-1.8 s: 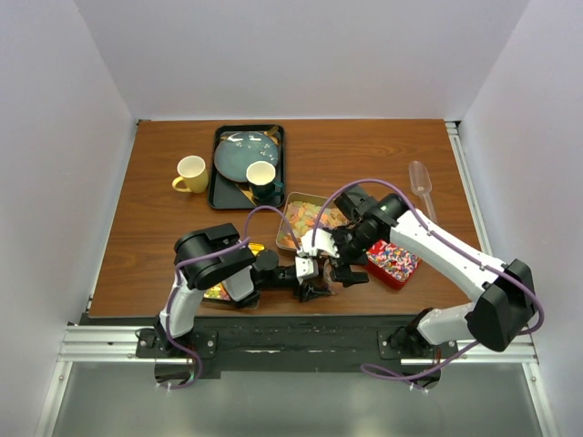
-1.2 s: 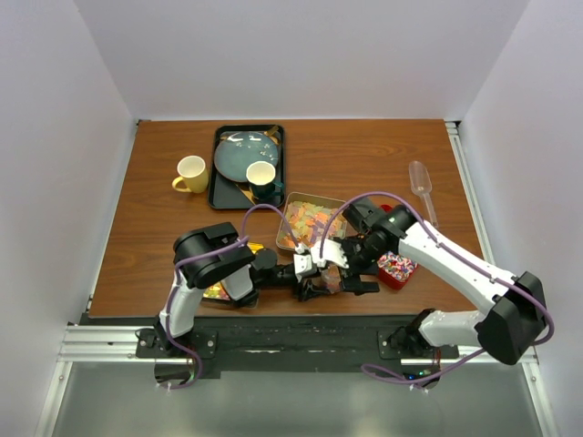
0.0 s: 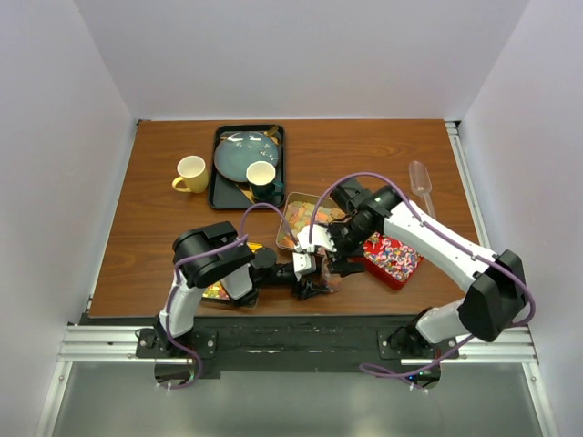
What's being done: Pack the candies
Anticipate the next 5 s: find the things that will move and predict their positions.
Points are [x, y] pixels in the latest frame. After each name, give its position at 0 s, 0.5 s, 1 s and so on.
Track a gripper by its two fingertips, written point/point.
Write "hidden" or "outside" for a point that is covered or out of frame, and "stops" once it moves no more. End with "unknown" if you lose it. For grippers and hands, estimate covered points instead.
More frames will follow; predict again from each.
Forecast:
robot's left gripper: [326, 273]/[328, 290] [326, 272]/[328, 290] [322, 269]/[324, 286] [326, 261]/[330, 290] [335, 258]/[341, 284] [329, 262]/[334, 287] stops
robot's right gripper: [340, 276]/[330, 250] [338, 278]/[330, 255] [332, 274]/[333, 251] [333, 272]/[336, 249] [336, 274]/[339, 250] [347, 273]/[351, 244] [345, 268]/[340, 237] [338, 272]/[328, 246] [336, 270]/[329, 249] [333, 269]/[333, 248] [332, 268]/[337, 247]

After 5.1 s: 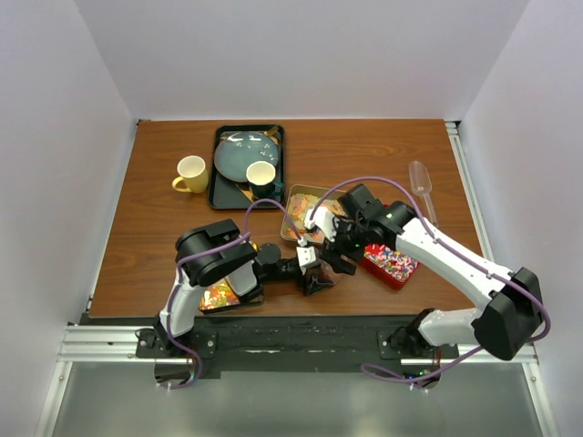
robot's right gripper: [335, 270]/[341, 247] [348, 262]/[353, 234] [340, 269]/[328, 239] [340, 274]/[325, 248] [338, 271]/[330, 249] [333, 269]/[335, 247] [346, 265]/[351, 233] [339, 267]/[323, 237] [337, 269]/[322, 250] [334, 270]/[325, 249] [332, 270]/[336, 242]

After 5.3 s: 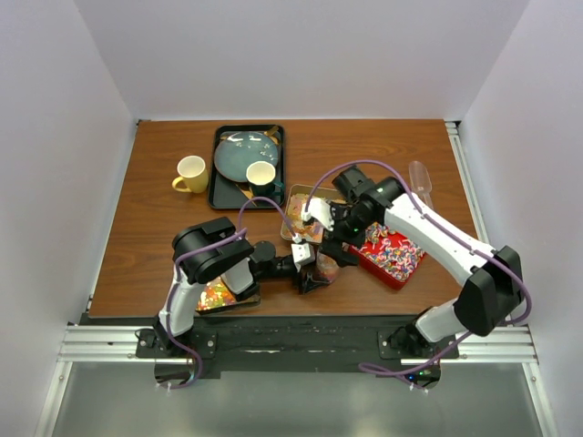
robot's right gripper: [339, 265]/[342, 235] [337, 265]/[318, 237] [335, 266]/[321, 247] [330, 266]/[325, 245] [327, 265]/[334, 241] [331, 254]/[334, 222] [336, 269]/[315, 243] [332, 266]/[318, 249] [325, 265]/[320, 246] stops

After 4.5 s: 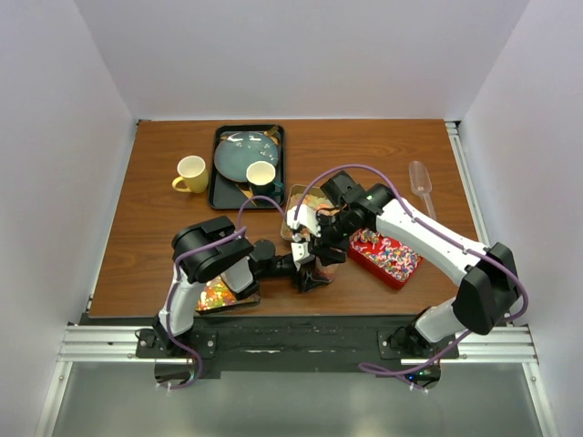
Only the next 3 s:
robot's left gripper: [325, 261]/[329, 281] [325, 261]/[329, 281] [325, 261]/[328, 281] [315, 261]/[321, 288] [321, 252]/[324, 279] [302, 201]/[312, 233] [221, 166]/[247, 184]
robot's right gripper: [324, 263]/[323, 244] [323, 263]/[323, 243] [323, 263]/[323, 243] [323, 267]/[325, 239] [329, 257]/[332, 225] [366, 198]/[393, 179] [409, 190]/[447, 184]

